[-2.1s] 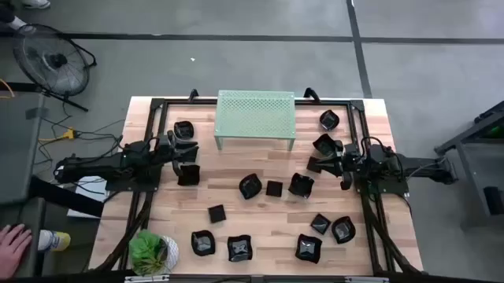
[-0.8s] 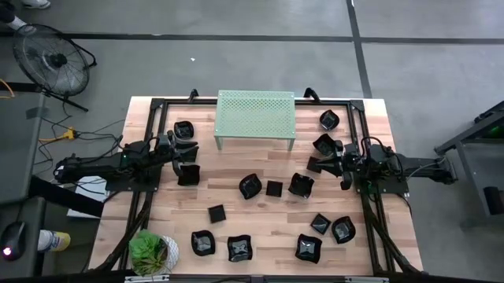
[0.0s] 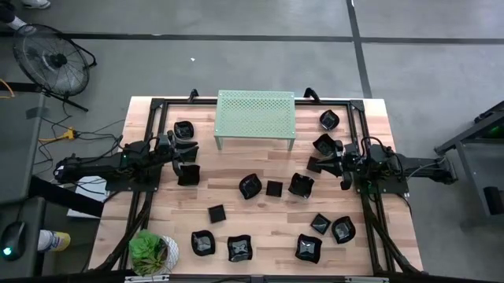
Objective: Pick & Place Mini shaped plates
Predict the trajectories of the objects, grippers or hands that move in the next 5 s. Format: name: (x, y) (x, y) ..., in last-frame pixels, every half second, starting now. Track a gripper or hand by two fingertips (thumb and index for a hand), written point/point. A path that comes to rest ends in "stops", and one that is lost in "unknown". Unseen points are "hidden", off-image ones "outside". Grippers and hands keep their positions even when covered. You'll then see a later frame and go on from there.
hand on the right: outside outside outside outside outside outside outside (340, 281)/(350, 280) (346, 281)/(352, 274) (330, 281)/(340, 266) (328, 276)/(338, 259)
robot's right gripper: (317, 166)/(316, 163) (317, 166)/(316, 163) (317, 166)/(316, 163) (320, 162)/(320, 159) (314, 154)/(314, 151) (309, 147)/(310, 145) (312, 136)/(314, 134) (317, 130)/(319, 129) (323, 127)/(326, 126) stops

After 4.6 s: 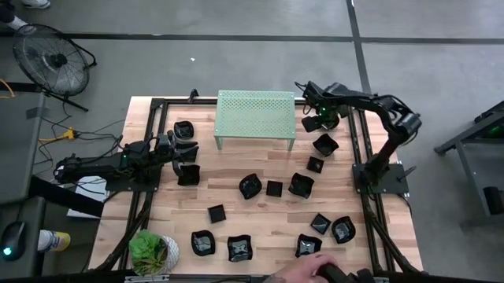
small black plate: (329, 119) (329, 119) (329, 119) (329, 120) (329, 121) (329, 121) (330, 122) (329, 119) (328, 112) (322, 106) (307, 105)
hand on the right: (327, 281)/(337, 264) (328, 275)/(338, 257) (329, 271)/(340, 253) (329, 268)/(341, 251) (329, 266)/(341, 250) (329, 266)/(341, 249) (329, 266)/(340, 249) (329, 264)/(339, 247) (332, 274)/(346, 258) (331, 281)/(345, 272) (326, 281)/(335, 281)
robot's right gripper: (319, 127)/(326, 124) (321, 126)/(327, 123) (321, 127)/(327, 123) (321, 127)/(326, 125) (320, 130)/(325, 127) (320, 129)/(325, 126) (322, 128)/(324, 127) (325, 124)/(325, 124) (326, 116)/(326, 116) (319, 111)/(319, 111) (303, 107)/(303, 106)

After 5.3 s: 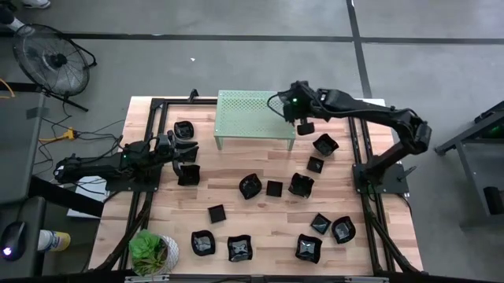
small black plate: (295, 108) (288, 110) (281, 111) (276, 112) stops
robot's right gripper: (292, 107)/(292, 107) (280, 112)/(280, 112) (280, 118)/(280, 117) (280, 122)/(280, 120) (283, 121)/(282, 116) (302, 141)/(303, 134) (304, 155)/(307, 149) (309, 171)/(312, 164) (329, 198)/(334, 194) (336, 211)/(342, 210) (337, 218)/(344, 218)

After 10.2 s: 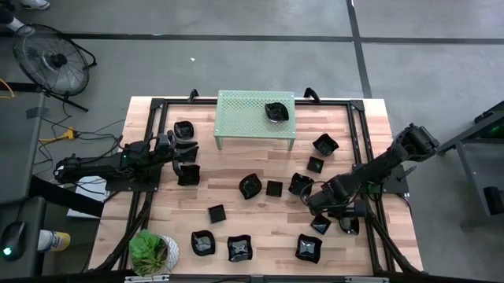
small black plate: (349, 222) (344, 212) (331, 180) (311, 140) (292, 118) (278, 106) (274, 106) (276, 109) stops
hand on the right: outside outside outside outside outside outside (316, 275)/(322, 264) (320, 275)/(324, 264) (324, 271)/(329, 260) (323, 267)/(329, 256) (324, 266)/(329, 255)
robot's right gripper: (338, 219)/(338, 219) (335, 212)/(335, 212) (325, 183)/(325, 183) (310, 144)/(310, 144) (299, 125)/(299, 125) (288, 108)/(288, 108) stops

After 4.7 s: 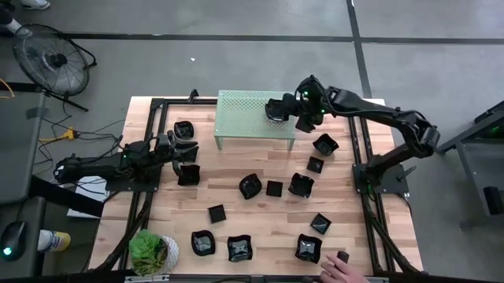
hand on the right: (322, 266)/(328, 255) (325, 267)/(330, 255) (327, 268)/(332, 255) outside outside outside outside outside outside (340, 281)/(352, 276) (335, 281)/(350, 273)
robot's right gripper: (287, 113)/(287, 113) (286, 112)/(286, 112) (287, 113)/(286, 112) (290, 106)/(288, 104) (306, 102)/(306, 99) (325, 120)/(327, 118) (328, 135)/(331, 133) (329, 146)/(332, 145) (330, 141)/(333, 140) stops

